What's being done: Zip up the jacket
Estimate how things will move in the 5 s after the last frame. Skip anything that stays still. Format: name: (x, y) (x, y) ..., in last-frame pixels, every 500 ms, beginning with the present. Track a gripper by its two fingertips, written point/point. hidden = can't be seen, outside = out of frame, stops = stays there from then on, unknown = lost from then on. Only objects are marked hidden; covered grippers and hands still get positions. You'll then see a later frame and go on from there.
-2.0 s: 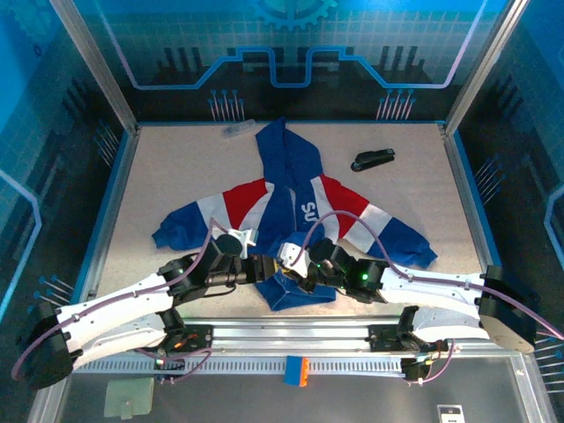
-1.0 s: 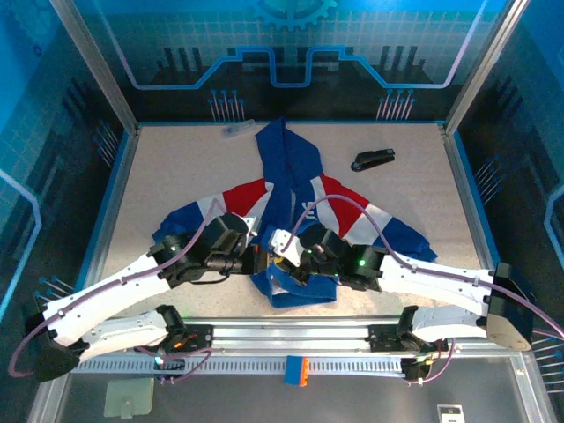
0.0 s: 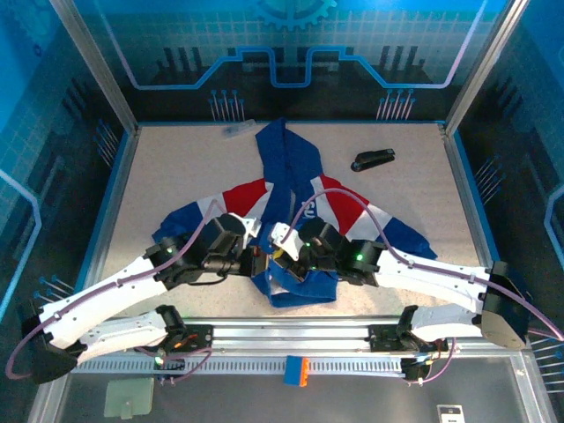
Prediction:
robot's left gripper: (266, 262)/(266, 262) (263, 270)/(263, 270) (259, 276)/(260, 276) (258, 282)/(258, 282) (254, 284)/(254, 284) stops
robot's right gripper: (277, 254)/(277, 253) (279, 255)/(280, 255) (281, 250)/(281, 250) (281, 244)/(281, 244) (279, 237)/(280, 237) (280, 231)/(280, 230) (280, 225)/(281, 224) (280, 219)/(280, 219) (281, 215)/(281, 214) (284, 208)/(284, 208) (284, 202)/(285, 201)

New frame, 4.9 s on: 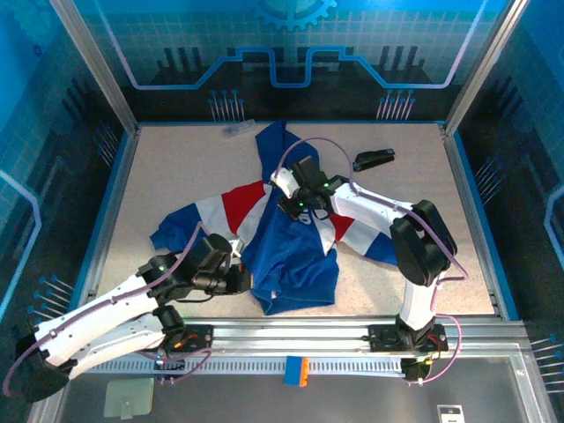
robot's left gripper: (251, 283)/(251, 283) (249, 284)/(249, 284) (249, 286)/(249, 286) (252, 287)/(252, 287) (257, 288)/(257, 288) (260, 290)/(260, 290) (262, 289)/(262, 289) (259, 281)/(259, 281) (238, 274)/(251, 270) (209, 234)/(236, 233) (185, 232)/(215, 224)
robot's right gripper: (284, 203)/(284, 203) (287, 197)/(287, 196) (289, 191)/(290, 191) (290, 183)/(291, 183) (292, 180)/(293, 180) (294, 175)/(294, 175) (293, 174)/(293, 173) (293, 169)/(295, 167) (297, 158)/(309, 149) (330, 189)/(346, 178) (364, 223)/(395, 216)

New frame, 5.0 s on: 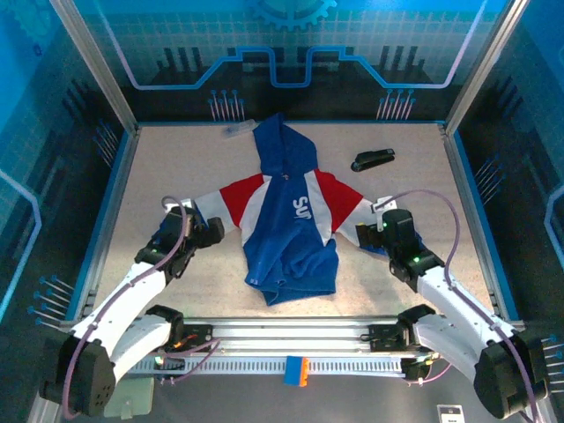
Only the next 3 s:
robot's left gripper: (185, 231)/(215, 224) (175, 214)/(207, 210) (173, 203)/(204, 200) (179, 195)/(209, 193) stops
robot's right gripper: (364, 223)/(395, 216) (371, 216)/(403, 213) (372, 203)/(404, 202) (367, 198)/(397, 196) stops

